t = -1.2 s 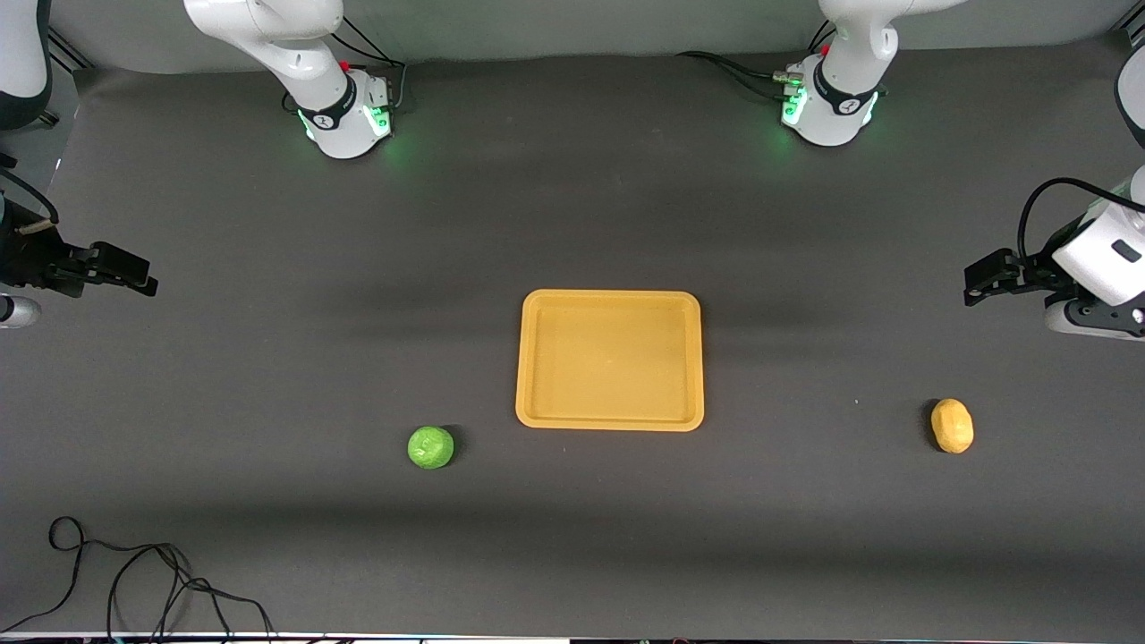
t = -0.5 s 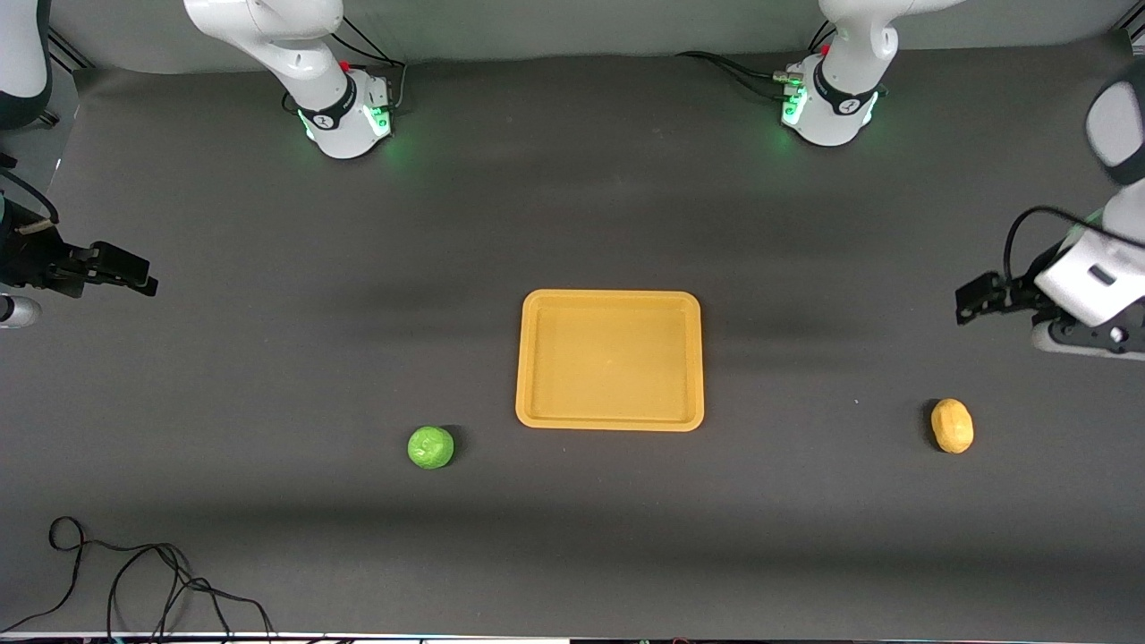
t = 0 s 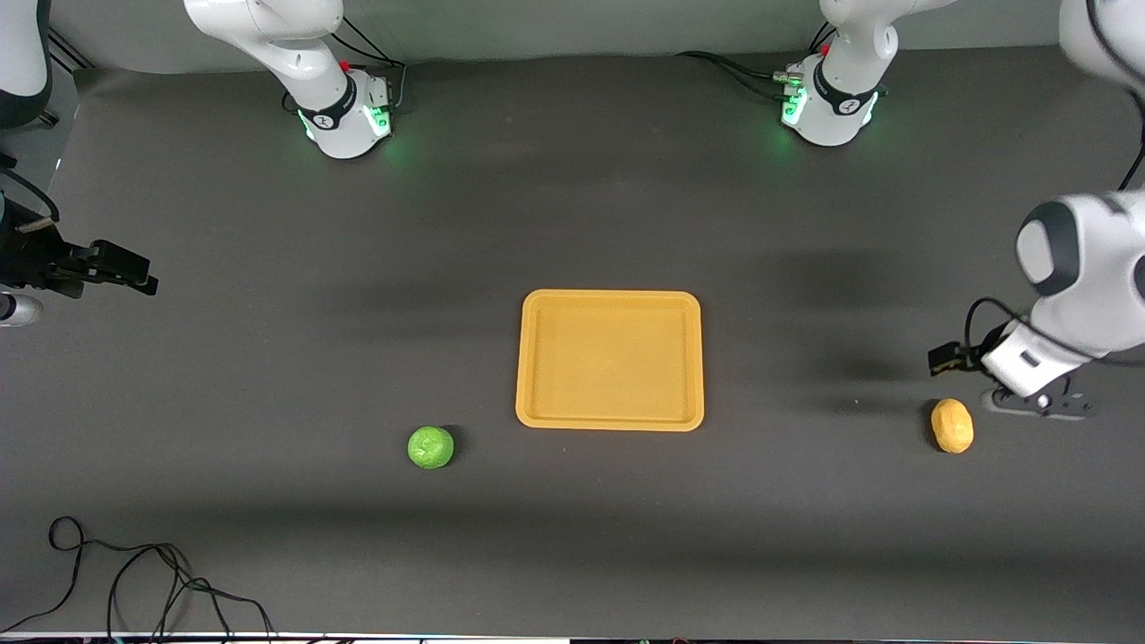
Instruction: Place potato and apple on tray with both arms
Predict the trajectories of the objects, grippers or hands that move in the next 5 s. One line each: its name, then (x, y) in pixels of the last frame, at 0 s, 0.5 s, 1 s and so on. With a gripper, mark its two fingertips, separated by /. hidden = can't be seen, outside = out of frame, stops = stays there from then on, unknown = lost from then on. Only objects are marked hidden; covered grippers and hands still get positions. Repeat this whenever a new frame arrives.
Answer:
yellow potato: (952, 426) (958, 432) (960, 437) (936, 438) (808, 418) hidden hidden hidden hidden (676, 354) (676, 354)
green apple: (429, 447) (429, 447) (429, 447) (429, 447) (429, 447) (429, 447) (429, 447) (418, 448) (403, 447) (376, 389) (503, 342)
robot's left gripper: (934, 373)/(990, 378) (920, 401)/(972, 411) (921, 417)/(967, 427) (941, 426)/(964, 430) (788, 412)/(809, 409) (669, 360)/(690, 358) (677, 357)/(697, 356) (657, 350)/(701, 349) (658, 356)/(706, 354) (742, 346)/(802, 344) (895, 325)/(966, 328)
robot's right gripper: (84, 291)/(152, 288) (83, 292)/(152, 286) (140, 300)/(208, 290) (254, 349)/(324, 341) (315, 406)/(379, 400) (378, 446)/(432, 440) (397, 451)/(447, 445) (410, 450)/(447, 446) (379, 447)/(420, 443) (350, 391)/(398, 385) (488, 324)/(535, 324)

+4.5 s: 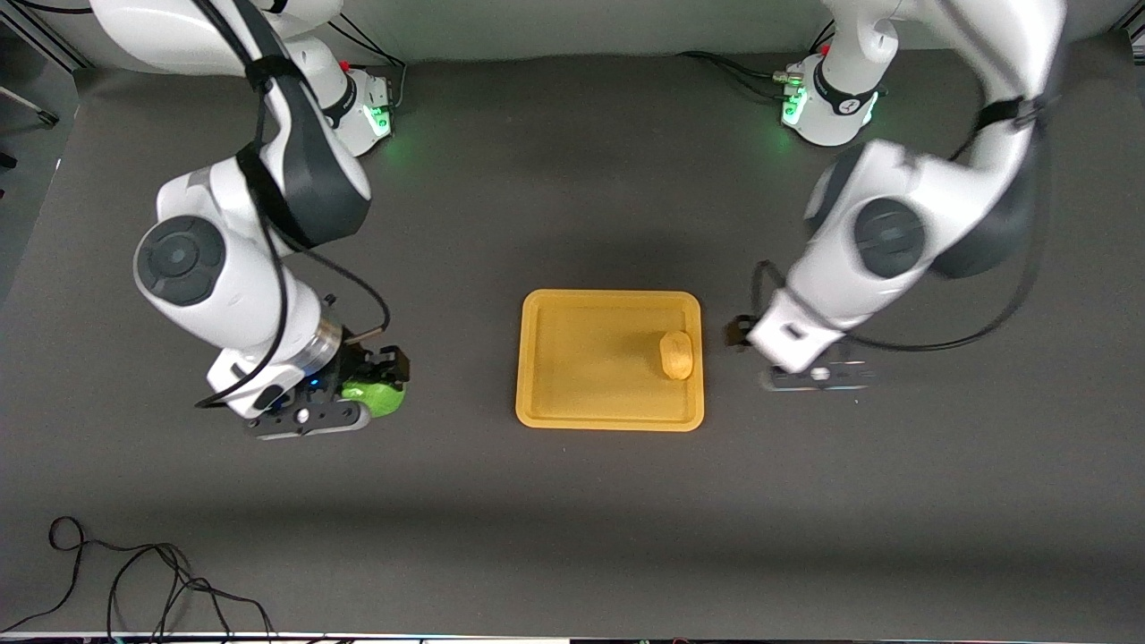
green apple: (374, 390) (501, 343) (580, 324) (588, 346) (597, 369) stops
robot's left gripper: (739, 346)/(799, 344) (894, 326)/(964, 329) (936, 310)/(1007, 317) (947, 316)/(1022, 328) (951, 308)/(1027, 320) (953, 308)/(1026, 320) (953, 308)/(1026, 322) (951, 310)/(1022, 323) (947, 311)/(1018, 325) stops
robot's right gripper: (349, 391)/(397, 386) (486, 325)/(533, 325) (564, 346)/(605, 350) (571, 374)/(608, 378) (576, 368)/(620, 371) (550, 328)/(608, 335) (412, 282)/(482, 286) (194, 278)/(268, 272) (81, 280)/(151, 274) stops

